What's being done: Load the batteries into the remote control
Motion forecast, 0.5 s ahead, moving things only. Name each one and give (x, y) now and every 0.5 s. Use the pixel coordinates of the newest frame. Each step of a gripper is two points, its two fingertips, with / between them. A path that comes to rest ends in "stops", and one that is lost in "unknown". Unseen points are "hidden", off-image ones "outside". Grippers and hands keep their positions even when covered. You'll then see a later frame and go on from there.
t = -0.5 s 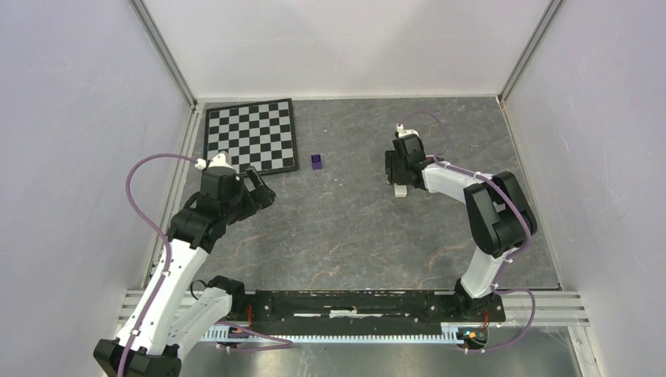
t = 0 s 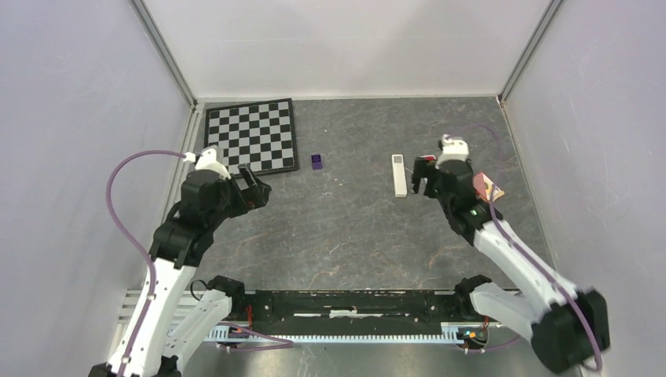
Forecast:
robot's left gripper: (240, 196)/(268, 187) (207, 198)/(237, 190)
robot's right gripper: (413, 175)/(443, 176) (477, 170)/(512, 181)

